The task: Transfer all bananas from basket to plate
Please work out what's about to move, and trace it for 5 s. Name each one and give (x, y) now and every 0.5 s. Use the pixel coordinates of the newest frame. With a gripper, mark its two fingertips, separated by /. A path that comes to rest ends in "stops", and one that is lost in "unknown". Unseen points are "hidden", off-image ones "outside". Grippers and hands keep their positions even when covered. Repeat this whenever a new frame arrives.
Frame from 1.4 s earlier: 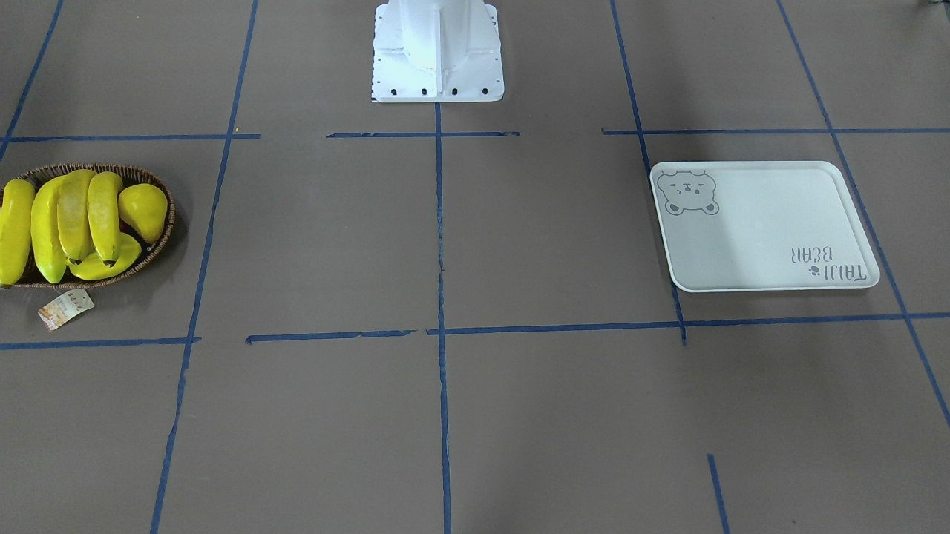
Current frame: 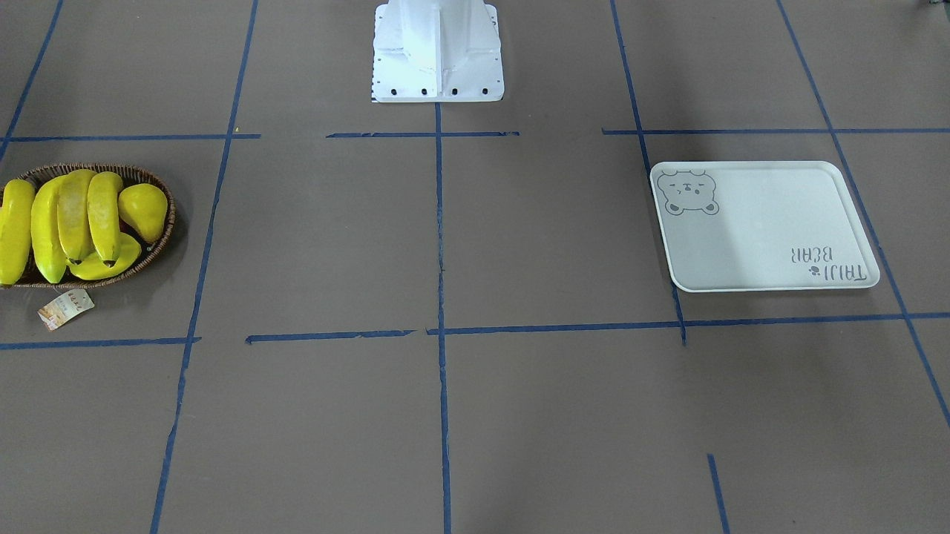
robot's right gripper: outside outside outside outside outside (14, 184)/outside (33, 186)/outside (41, 191)/outside (36, 194)/outside stops

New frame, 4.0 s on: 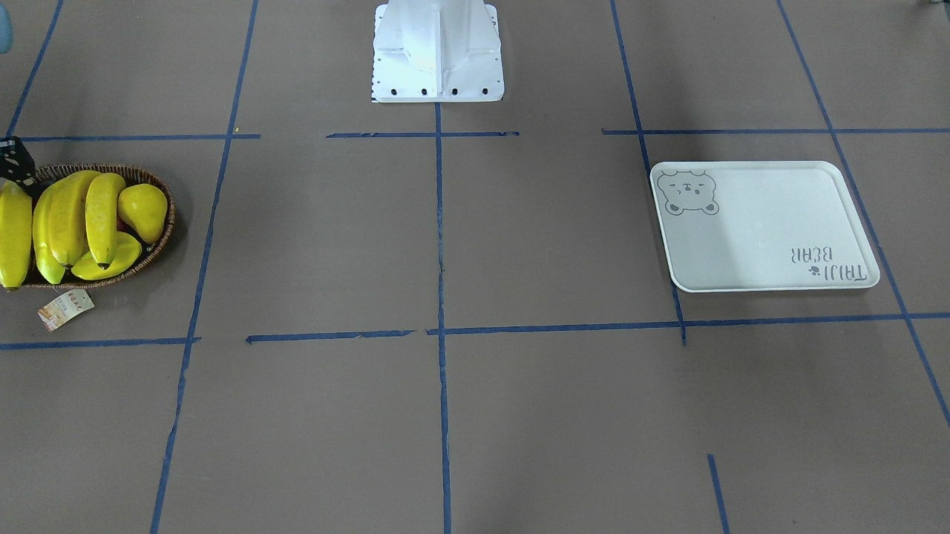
long yellow banana: (13, 233) (13, 233) (13, 234) (11, 236) (10, 239) (6, 240) (1, 239) (27, 218) (52, 196) (77, 175) (196, 144)
robot's left gripper: outside outside outside outside outside outside outside outside outside outside/(927, 145) (848, 176)/(815, 160)
robot's right gripper: (36, 194)/outside (35, 194)/(0, 204) (35, 196)/outside (33, 200)/outside (30, 202)/outside (25, 202)/outside (12, 200)/outside outside outside (97, 114)/(76, 132) (293, 99)/(269, 116)

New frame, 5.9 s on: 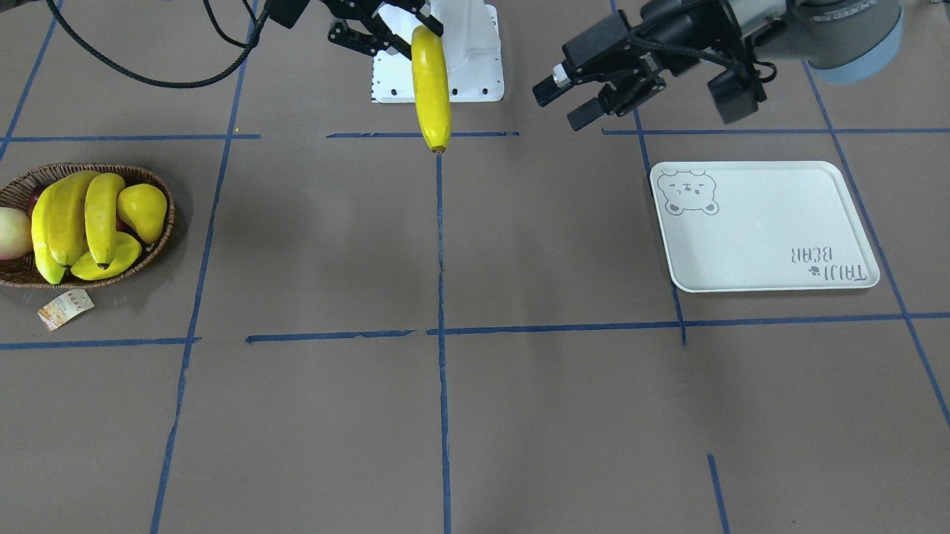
long yellow banana: (430, 85) (436, 83) (442, 81) (447, 80) (450, 79) (477, 99) (531, 142) (620, 172) (719, 198) (818, 224) (830, 235)
robot's left gripper: (572, 125)/(540, 101) (501, 90)/(464, 63) (469, 89)/(431, 63) (458, 90)/(421, 65) (443, 87)/(425, 76) (444, 90)/(427, 79) (506, 147)/(489, 144) (646, 171)/(629, 174) (746, 200)/(726, 204) (819, 230)/(797, 235) (848, 233)/(822, 239)
robot's right gripper: (439, 34)/(418, 58) (453, 24)/(432, 49) (454, 23)/(433, 48) (453, 23)/(433, 48) (454, 22)/(431, 49) (457, 3)/(415, 56) (444, 17)/(401, 68) (396, 73)/(349, 111) (323, 124)/(264, 143) (285, 127)/(221, 142) (283, 127)/(219, 142)

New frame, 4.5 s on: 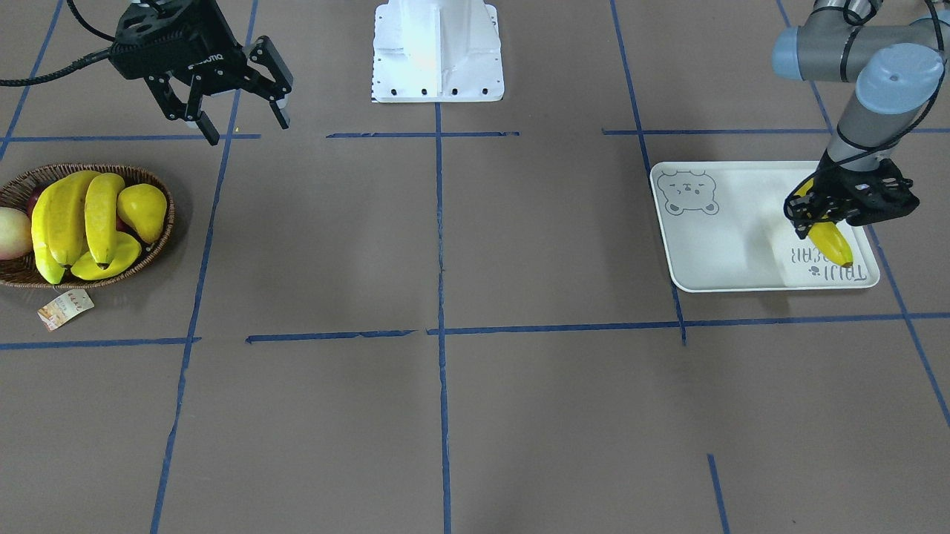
robot's left gripper: (822, 230)/(799, 235) (850, 232)/(821, 239) (852, 223)/(801, 232) (818, 184)/(763, 193) (724, 162)/(670, 172) (689, 155)/(636, 165) stops
robot's right gripper: (285, 127)/(220, 142) (283, 127)/(219, 142) (261, 130)/(196, 144) (179, 142)/(110, 153) (137, 151)/(67, 160) (119, 173)/(53, 186) (118, 185)/(60, 195) (117, 194)/(69, 201) (124, 193)/(84, 200) stops

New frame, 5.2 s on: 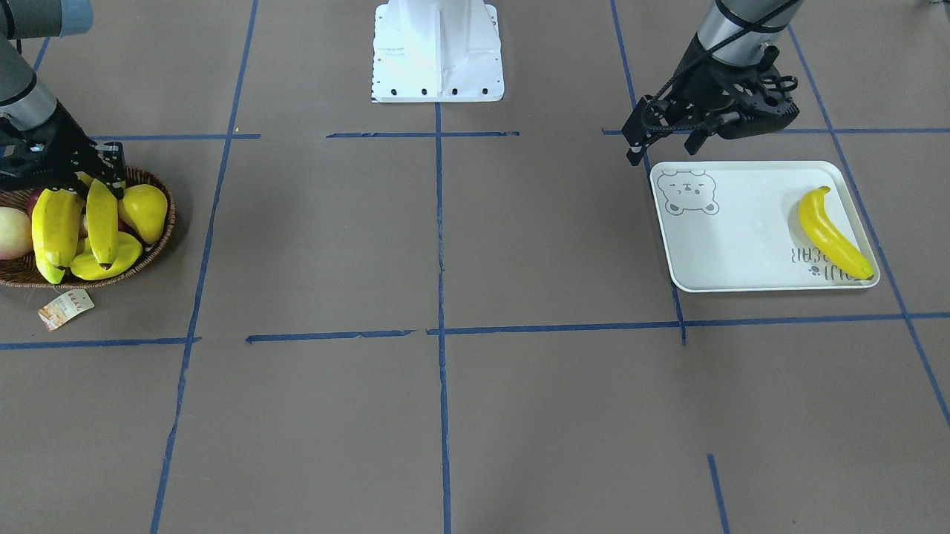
curved yellow banana: (101, 217) (101, 201) (148, 185) (230, 169) (306, 150) (372, 121) (434, 95) (438, 94) (442, 93) (454, 97) (492, 120)
robot's left gripper: (687, 152)/(634, 161) (686, 151)/(634, 160) (683, 150)/(630, 159) (614, 141)/(561, 142) (541, 147)/(498, 136) (512, 134)/(471, 118) (482, 114)/(439, 96) (467, 103)/(424, 84) (461, 102)/(419, 84) (445, 103)/(426, 95) (443, 102)/(427, 96)
robot's right gripper: (122, 195)/(94, 200) (126, 182)/(102, 187) (105, 152)/(83, 161) (192, 139)/(171, 151) (348, 119)/(327, 131) (422, 82)/(402, 96) (442, 65)/(422, 80) (448, 63)/(428, 78) (450, 61)/(430, 76) (450, 60)/(431, 75) (457, 47)/(419, 77)

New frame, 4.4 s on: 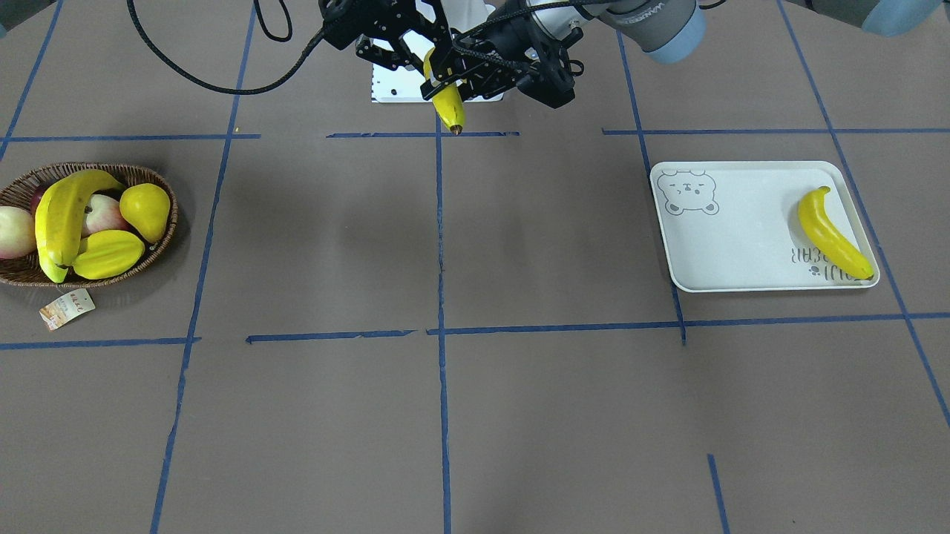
curved yellow banana: (445, 92) (483, 115) (521, 137) (568, 158) (663, 173) (757, 189) (779, 202) (792, 214) (794, 225) stops
robot's left gripper: (450, 103)/(423, 92) (443, 102)/(427, 95) (465, 121)/(450, 116) (577, 180)/(562, 182) (712, 197)/(697, 201) (769, 204)/(754, 211) (788, 221)/(773, 228) (798, 230)/(783, 237) (808, 222)/(770, 239) (775, 205)/(728, 218) (688, 188)/(645, 198)
robot's right gripper: (450, 60)/(431, 75) (455, 52)/(425, 76) (456, 37)/(409, 74) (426, 62)/(378, 96) (394, 92)/(345, 120) (378, 105)/(329, 130) (376, 108)/(326, 132) (375, 109)/(326, 134) (362, 115)/(312, 138) (269, 139)/(216, 153) (177, 151)/(123, 158)

